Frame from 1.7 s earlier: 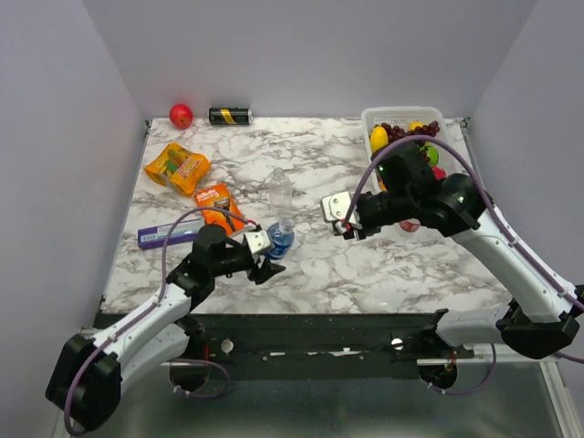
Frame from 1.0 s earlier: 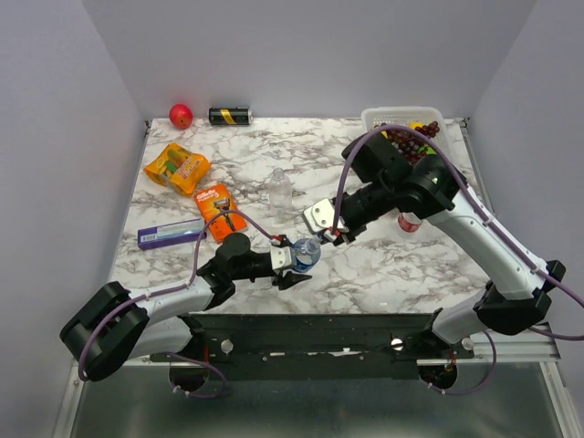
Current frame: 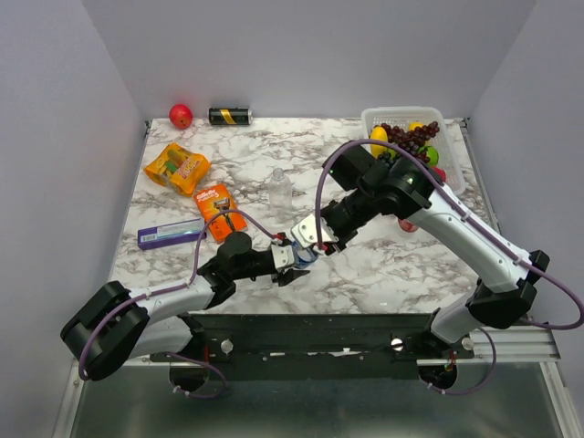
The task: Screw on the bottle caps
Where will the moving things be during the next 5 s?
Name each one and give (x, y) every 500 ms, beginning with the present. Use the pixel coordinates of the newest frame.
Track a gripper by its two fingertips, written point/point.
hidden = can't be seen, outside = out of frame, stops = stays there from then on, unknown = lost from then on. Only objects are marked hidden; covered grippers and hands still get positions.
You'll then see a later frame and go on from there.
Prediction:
blue-labelled water bottle: (302, 255) (296, 246) (293, 239) (294, 229) (300, 226) (303, 245) (305, 255) (305, 254) (304, 254) (301, 249) (297, 238)
blue and white bottle cap: (308, 245) (304, 231) (299, 221) (301, 202) (306, 204) (317, 232) (322, 246) (321, 246) (319, 246) (314, 237) (308, 222)
robot's left gripper: (306, 249)/(311, 270) (295, 241)/(304, 260) (287, 242)/(299, 258) (292, 230)/(306, 244) (300, 227)/(313, 242) (304, 245)/(311, 266) (301, 255)/(305, 276) (303, 252)/(307, 274) (303, 252)/(307, 274) (301, 251)/(306, 272) (284, 238)/(298, 253)
robot's right gripper: (316, 248)/(309, 238) (306, 235)/(305, 225) (297, 223)/(302, 215) (289, 218)/(301, 199) (294, 206)/(302, 175) (335, 245)/(321, 211) (337, 256)/(318, 231) (332, 254)/(314, 235) (328, 252)/(315, 239) (322, 248)/(314, 238) (303, 217)/(303, 208)

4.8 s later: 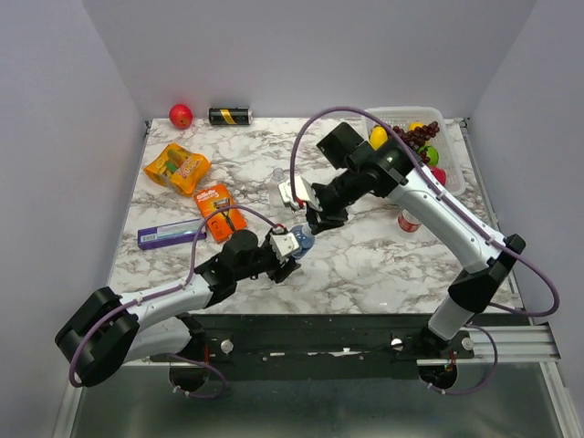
blue-labelled water bottle: (298, 244) (295, 229) (293, 215) (301, 234) (305, 247) (304, 247) (295, 229) (293, 219) (299, 232) (306, 249) (308, 251)
blue and white bottle cap: (310, 229) (305, 211) (300, 193) (316, 219) (325, 237) (323, 240) (313, 217) (316, 209) (324, 224) (330, 242) (332, 245)
robot's left gripper: (291, 244)/(301, 263) (275, 235)/(291, 248) (279, 221)/(296, 232) (294, 240)/(303, 259) (298, 247)/(302, 269) (298, 246)/(302, 268) (287, 231)/(297, 251) (260, 224)/(271, 242) (286, 236)/(294, 257) (297, 249)/(300, 271) (299, 248)/(302, 270)
robot's right gripper: (311, 233)/(307, 222) (297, 207)/(301, 201) (290, 193)/(301, 180) (341, 240)/(331, 208) (336, 252)/(319, 228) (329, 246)/(319, 234) (317, 224)/(313, 214) (313, 223)/(317, 224) (336, 200)/(334, 172) (343, 253)/(330, 226) (341, 257)/(329, 240)

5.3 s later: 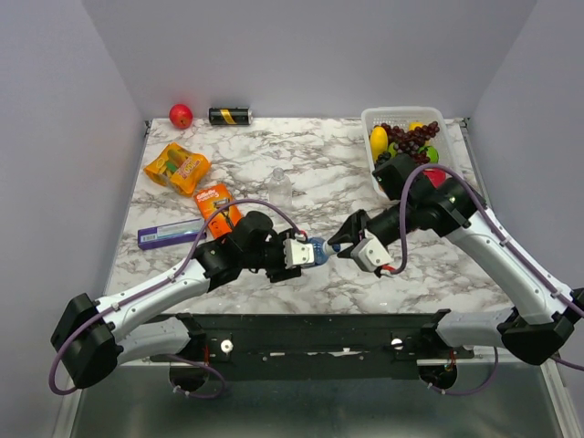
blue-labelled water bottle: (308, 252) (296, 225) (285, 220) (292, 234) (303, 255) (306, 255) (305, 252) (302, 247) (297, 237) (292, 223) (294, 216)
blue and white bottle cap: (332, 247) (315, 214) (314, 224) (320, 234) (329, 252) (331, 253) (329, 246) (324, 239) (312, 224) (303, 201) (298, 193)
robot's left gripper: (298, 249)/(301, 271) (277, 224)/(287, 244) (257, 202)/(262, 219) (274, 223)/(280, 244) (290, 253)/(292, 276) (293, 252)/(294, 275) (293, 252)/(295, 275) (287, 246)/(292, 268) (282, 235)/(291, 255) (286, 229)/(297, 249) (283, 224)/(300, 250)
robot's right gripper: (338, 256)/(328, 244) (315, 220)/(313, 210) (313, 222)/(315, 227) (331, 171)/(332, 160) (340, 250)/(329, 227) (340, 262)/(328, 245) (334, 260)/(325, 249) (317, 240)/(313, 229) (312, 232)/(309, 211) (294, 210)/(296, 190) (291, 197)/(292, 188)

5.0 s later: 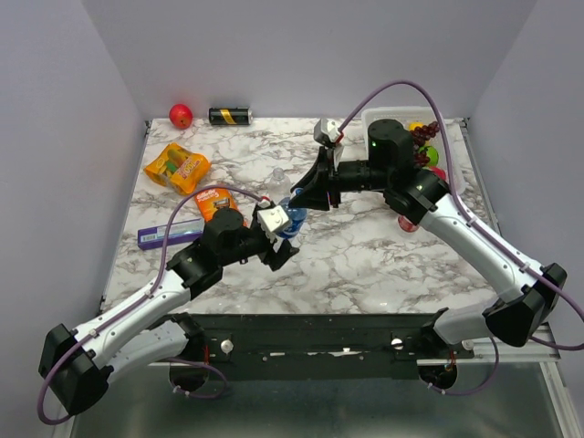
blue-labelled water bottle: (291, 219) (333, 178) (347, 183) (353, 186) stops
clear unlabelled bottle: (280, 193) (280, 193) (280, 193) (280, 193) (280, 193) (280, 193) (280, 193) (279, 195) (275, 196) (270, 195) (268, 195)
robot's left gripper: (284, 224)/(300, 250) (256, 225)/(279, 244) (253, 224)/(277, 242) (252, 223)/(276, 242) (252, 224)/(276, 242) (233, 216)/(260, 231) (216, 209)/(244, 222) (223, 209)/(250, 224) (243, 207)/(265, 227) (259, 205)/(278, 225) (268, 208)/(279, 222)
robot's right gripper: (290, 198)/(292, 190) (332, 158)/(338, 151) (346, 160)/(352, 154) (347, 166)/(355, 159) (346, 167)/(358, 156) (292, 178)/(301, 158) (272, 176)/(282, 158) (270, 174)/(273, 168) (268, 169)/(269, 162) (264, 169)/(265, 163) (263, 169)/(264, 163)

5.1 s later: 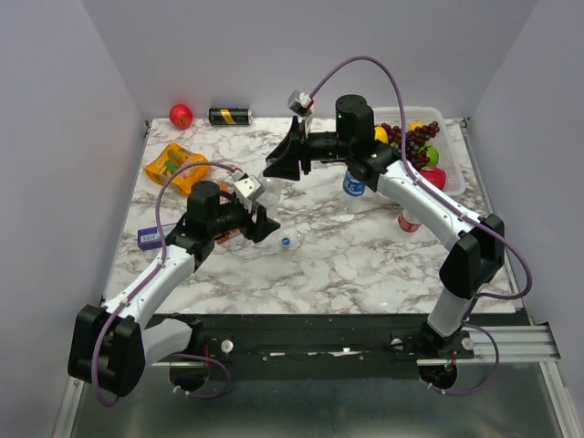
clear unlabelled bottle: (268, 195) (236, 183) (214, 175) (211, 175) (211, 177) (215, 180) (254, 210) (274, 226) (286, 237) (295, 245) (295, 246)
blue and white bottle cap: (286, 242) (286, 242) (286, 242) hidden hidden hidden (313, 202) (314, 211) (316, 222) (317, 231) (317, 232)
robot's left gripper: (268, 209)/(280, 224) (237, 203)/(256, 213) (213, 200)/(234, 206) (213, 202)/(233, 207) (213, 203)/(234, 208) (216, 207)/(236, 212) (246, 222)/(261, 236) (288, 243)/(294, 265) (294, 245)/(299, 267) stops
robot's right gripper: (263, 173)/(266, 160) (290, 184)/(292, 161) (292, 247)/(287, 228) (288, 254)/(282, 237) (287, 251)/(283, 237) (286, 249)/(284, 241) (305, 221)/(303, 211) (319, 224)/(316, 212) (317, 236)/(312, 224) (318, 239)/(312, 227) (318, 240)/(312, 229)

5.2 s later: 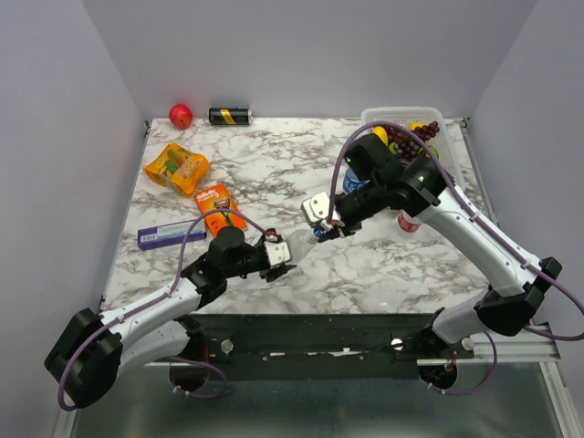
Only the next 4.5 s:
clear unlabelled bottle: (296, 246) (286, 230) (287, 227) (293, 228) (304, 246) (304, 249) (301, 246) (291, 232) (287, 221) (286, 211)
blue and white bottle cap: (318, 233) (301, 213) hidden (308, 213) (323, 236) (324, 240) (319, 236) (309, 218) (304, 206) (304, 197)
robot's left gripper: (292, 243)/(298, 265) (278, 229)/(291, 247) (259, 226)/(273, 241) (278, 228)/(290, 245) (297, 247)/(301, 269) (295, 251)/(298, 273) (294, 248)/(297, 270) (282, 238)/(290, 259) (251, 218)/(264, 235) (251, 205)/(264, 222)
robot's right gripper: (318, 240)/(312, 228) (299, 221)/(299, 210) (292, 213)/(299, 208) (294, 196)/(310, 172) (338, 244)/(327, 210) (334, 251)/(317, 227) (324, 247)/(314, 235) (311, 231)/(306, 220) (295, 208)/(300, 205) (292, 179)/(300, 176)

